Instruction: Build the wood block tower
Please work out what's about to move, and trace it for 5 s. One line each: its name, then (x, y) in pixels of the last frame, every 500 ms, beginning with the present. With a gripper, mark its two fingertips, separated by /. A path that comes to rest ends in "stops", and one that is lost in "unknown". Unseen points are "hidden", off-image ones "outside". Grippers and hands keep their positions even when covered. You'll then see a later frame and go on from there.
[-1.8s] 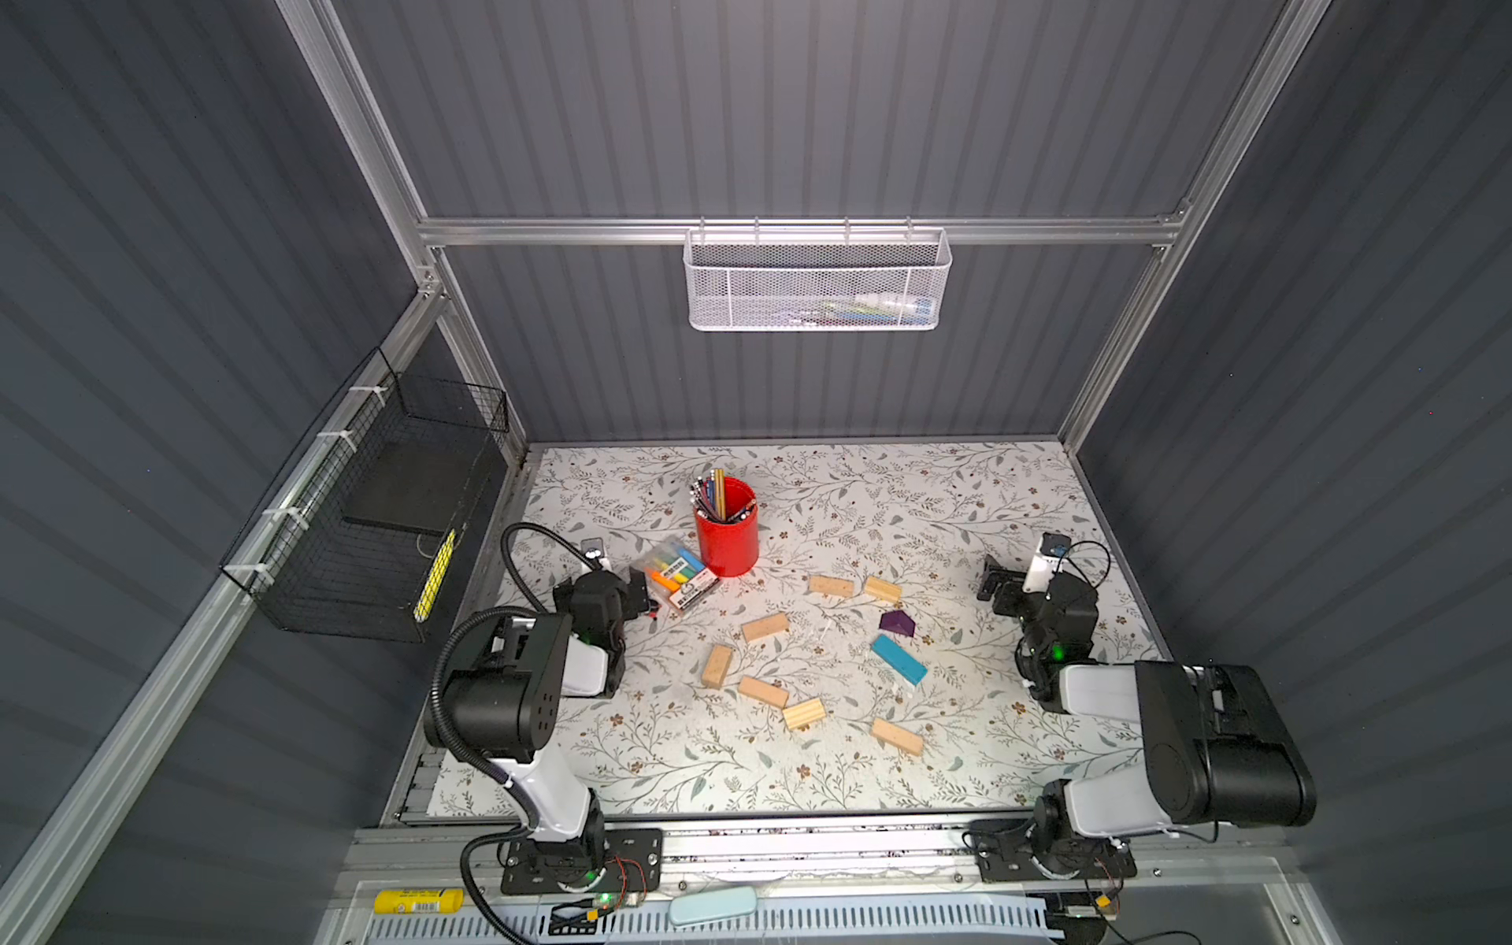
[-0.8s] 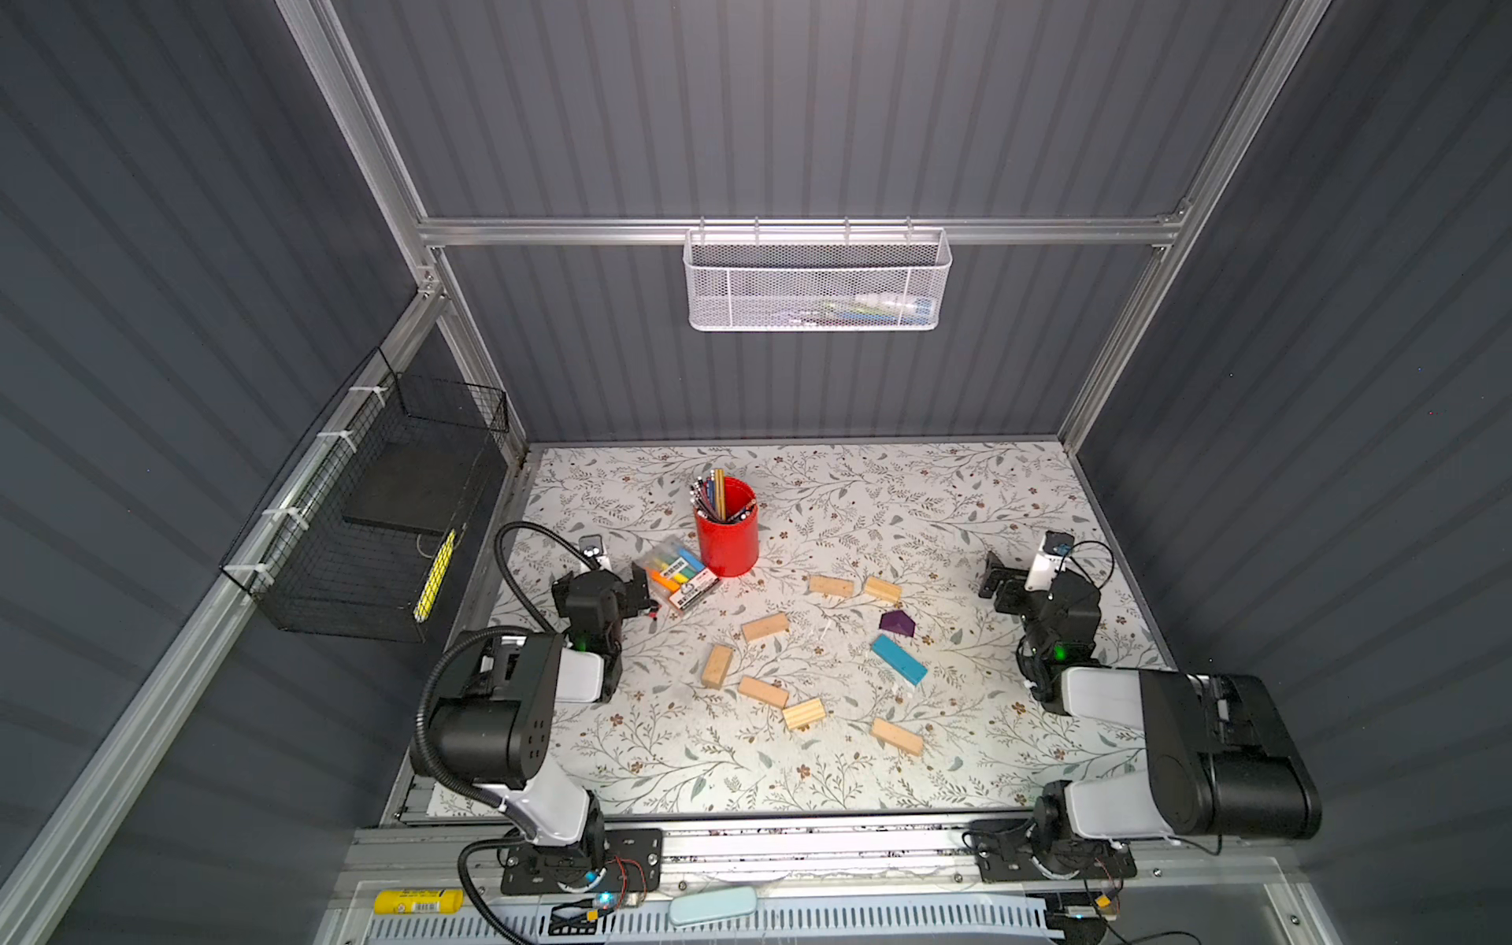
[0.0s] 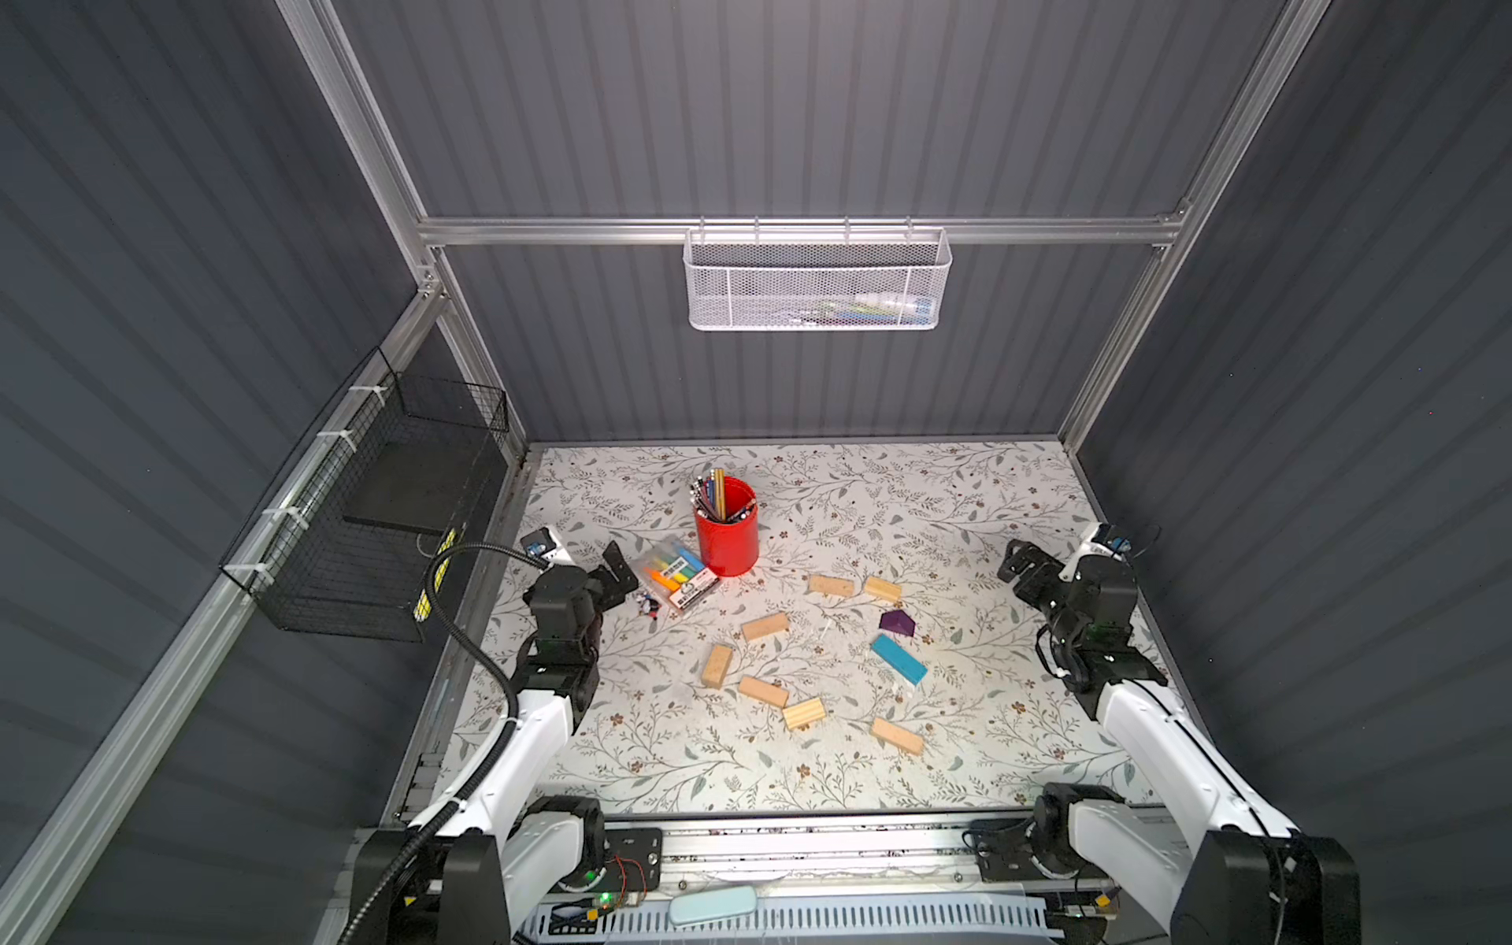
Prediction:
robot's left gripper: (558, 572)/(613, 545) (620, 588)/(676, 573) (700, 622)/(755, 632) (737, 623)/(783, 645) (750, 621)/(783, 640) (756, 624)/(776, 636) (765, 638)/(780, 642) (781, 636)/(795, 636) (779, 629)/(796, 628) stops
robot's right gripper: (1011, 544)/(1059, 574) (951, 554)/(998, 578) (870, 607)/(920, 614) (860, 610)/(909, 617) stops

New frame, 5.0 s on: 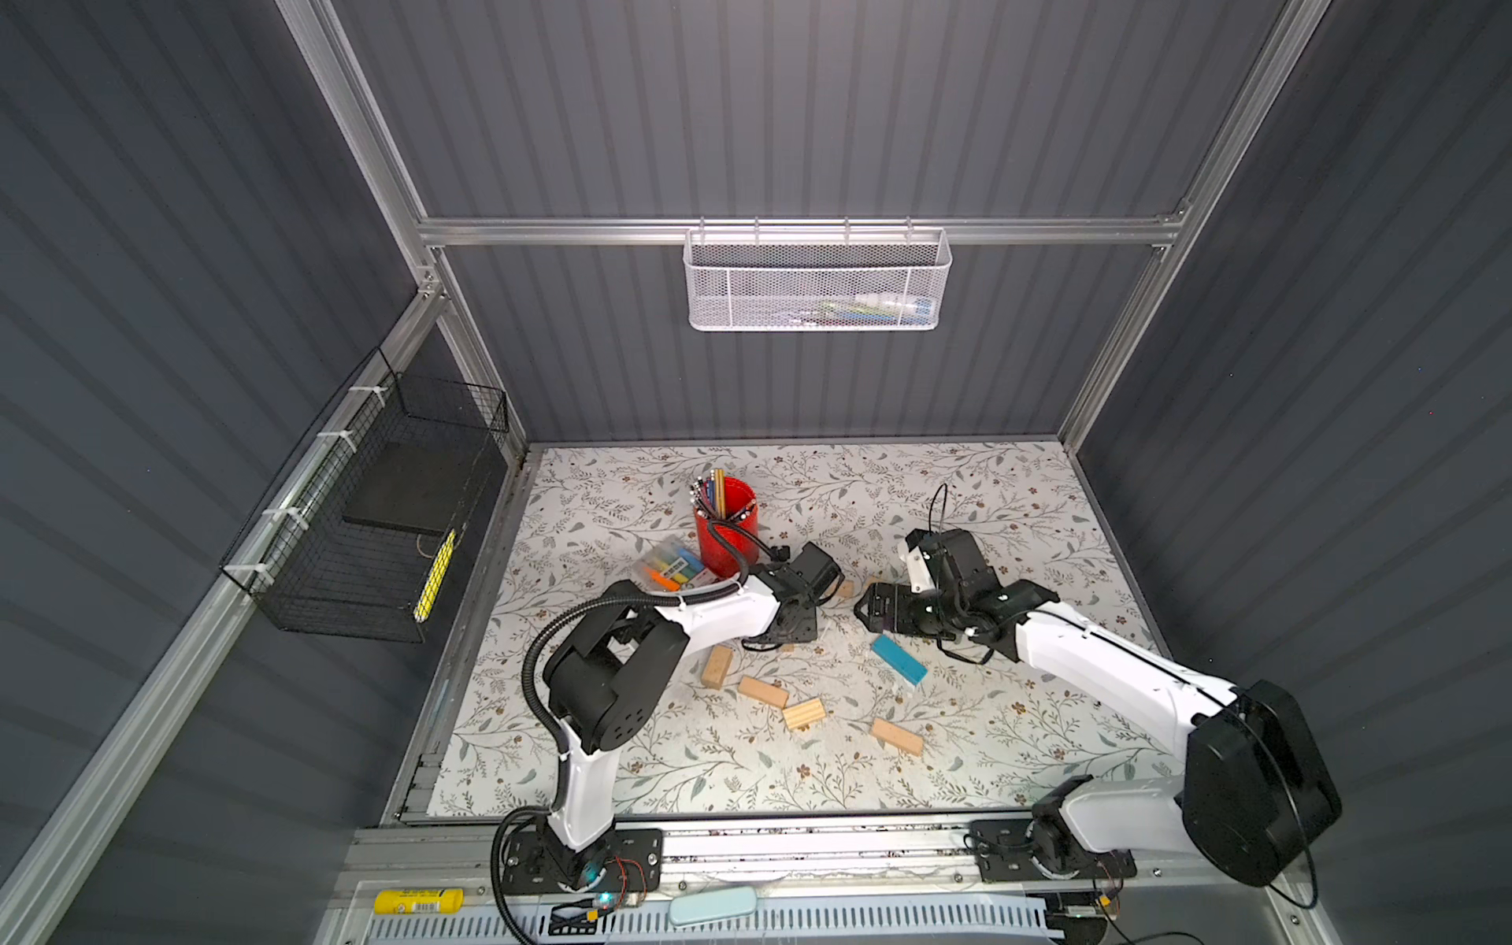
robot's left gripper: (773, 627)/(796, 626) (757, 625)/(790, 623) (736, 636)/(780, 633) (729, 633)/(779, 626) (723, 630)/(776, 620) (722, 631)/(775, 619) (716, 630)/(770, 617) stops
robot's right gripper: (855, 611)/(906, 617) (841, 585)/(892, 589) (820, 576)/(858, 571) (807, 585)/(843, 577) (804, 591)/(837, 582) (808, 597)/(847, 584) (796, 593)/(834, 580) (807, 614)/(836, 603) (818, 608)/(839, 601) (816, 622)/(830, 619) (808, 642)/(822, 641)

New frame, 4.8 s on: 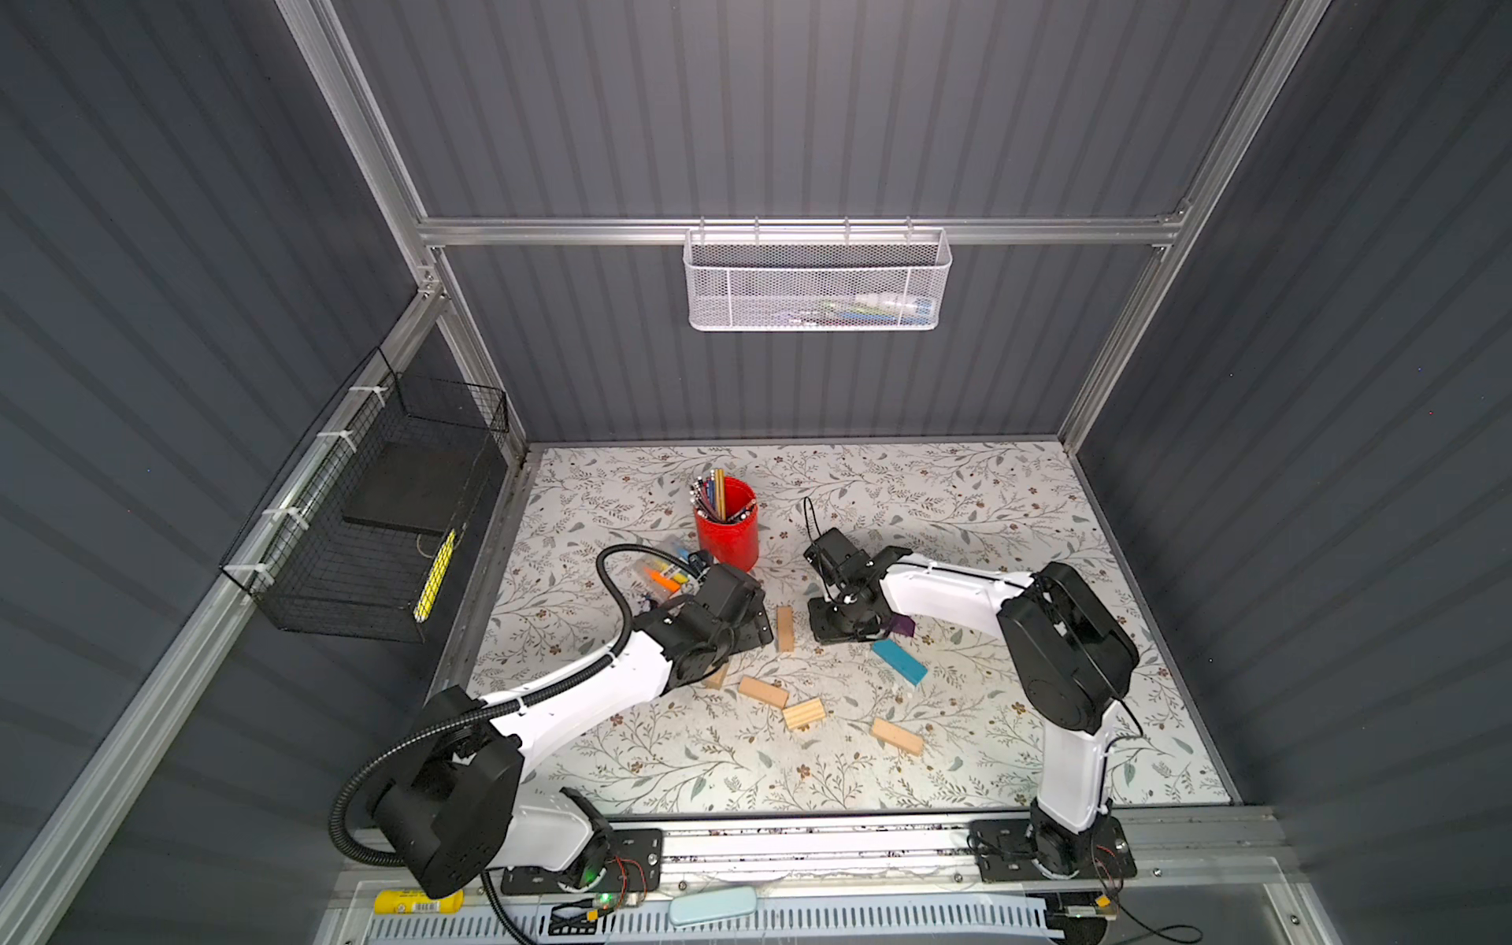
robot's left gripper: (714, 631)/(762, 616) (718, 631)/(765, 617) (726, 631)/(769, 617) (749, 633)/(779, 623) stops

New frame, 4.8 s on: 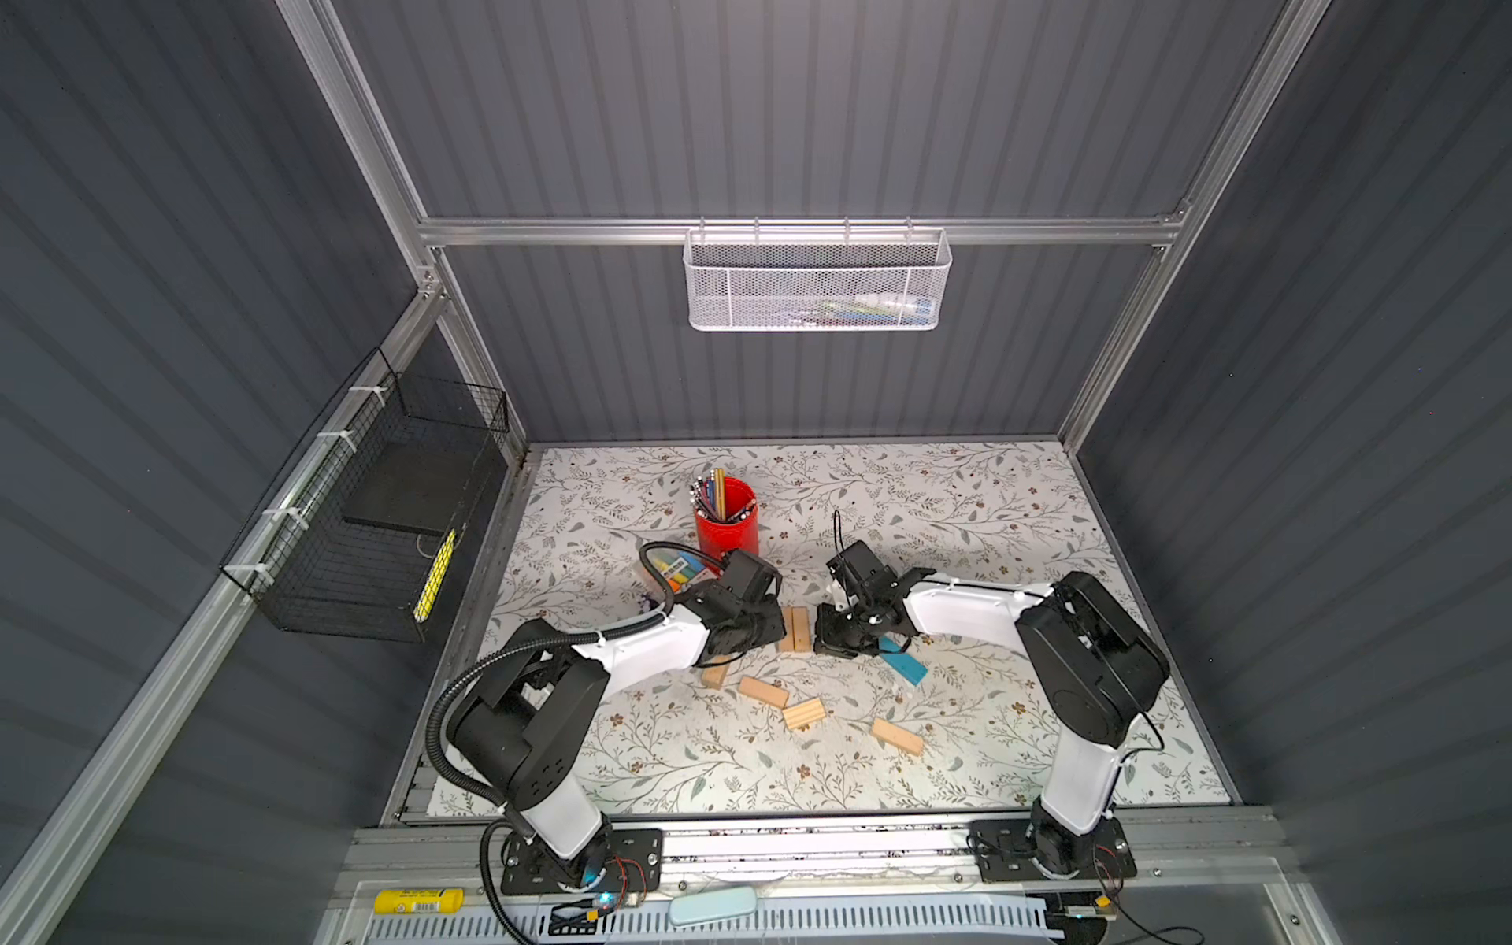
robot's left gripper: (762, 627)/(781, 621) (760, 627)/(779, 621) (759, 627)/(778, 621) (757, 628)/(776, 622) (756, 629)/(775, 623) (748, 632)/(771, 624) (755, 679)/(786, 663) (751, 705)/(783, 683) (752, 700)/(777, 683) (757, 692)/(771, 684) (761, 643)/(776, 641)
robot's right gripper: (813, 649)/(816, 650) (807, 647)/(810, 647) (809, 632)/(812, 633) (808, 628)/(811, 629) (806, 628)/(809, 629) (811, 621)/(823, 623) (836, 657)/(859, 656) (838, 651)/(865, 651) (840, 651)/(869, 652) (839, 650)/(867, 652) (846, 633)/(876, 639)

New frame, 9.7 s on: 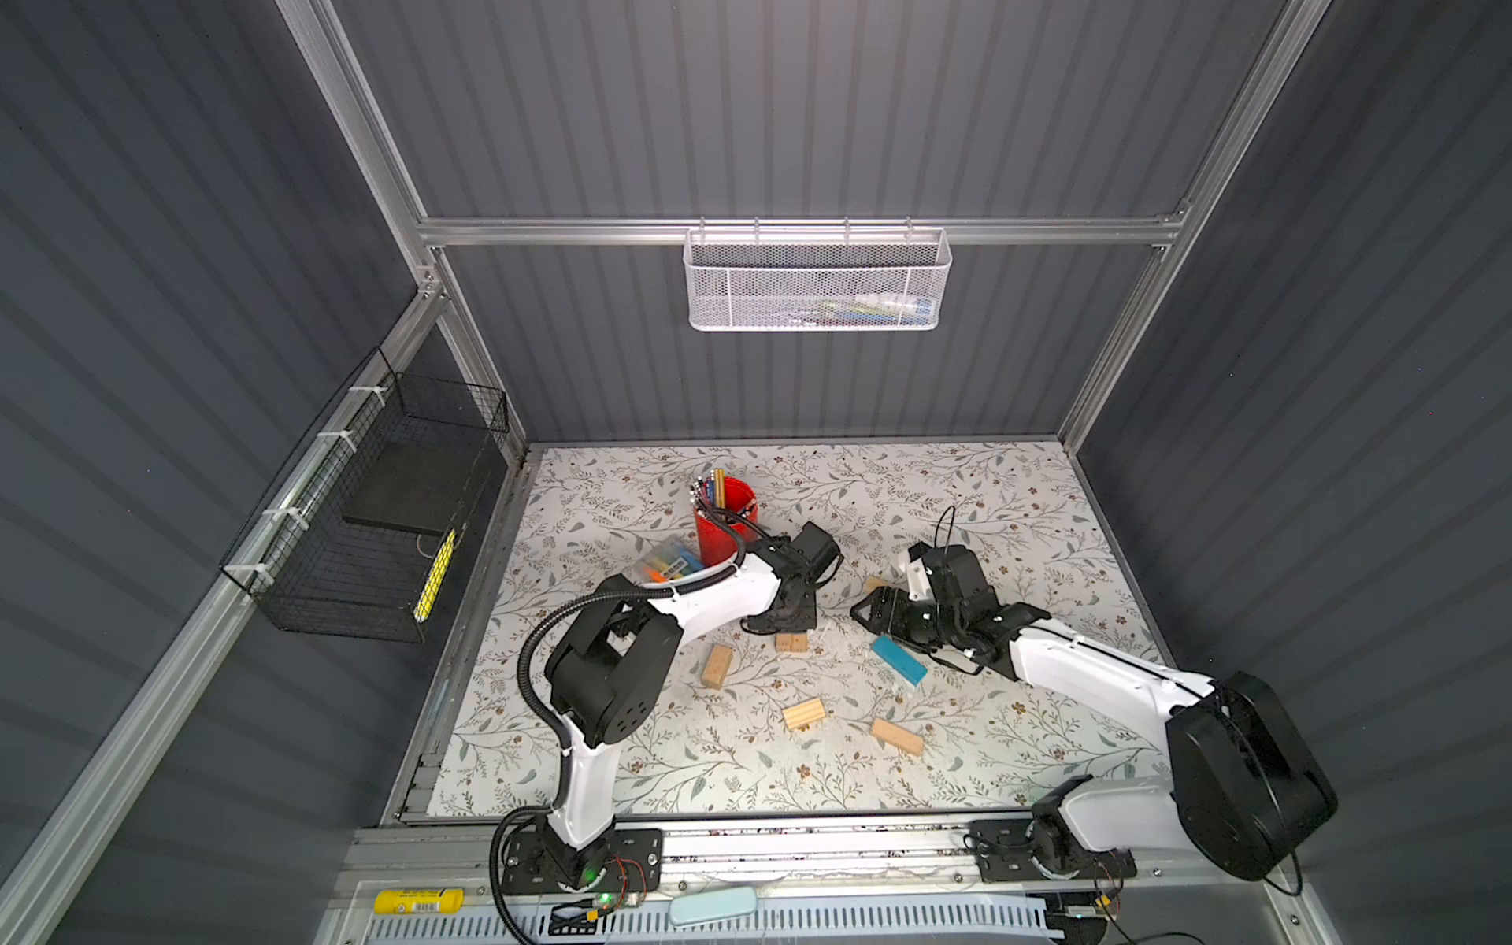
plain wooden block: (898, 737) (898, 737) (898, 737) (898, 737) (898, 737) (895, 741) (891, 746) (868, 714) (840, 673) (815, 637) (807, 628)
robot's left gripper: (778, 623)/(795, 623) (777, 623)/(796, 623) (768, 618)/(800, 618) (739, 640)/(782, 639) (734, 641)/(785, 637) (728, 641)/(781, 634) (728, 641)/(781, 635) (729, 641)/(779, 634) (726, 629)/(773, 621) (723, 618)/(768, 609) (712, 622)/(757, 613)
robot's right gripper: (852, 612)/(881, 625) (852, 614)/(882, 627) (858, 630)/(897, 639) (866, 704)/(910, 703) (862, 738)/(905, 732) (874, 757)/(905, 749) (879, 749)/(898, 744) (874, 728)/(889, 725) (833, 666)/(848, 666) (805, 637)/(819, 638) (800, 625)/(815, 626)

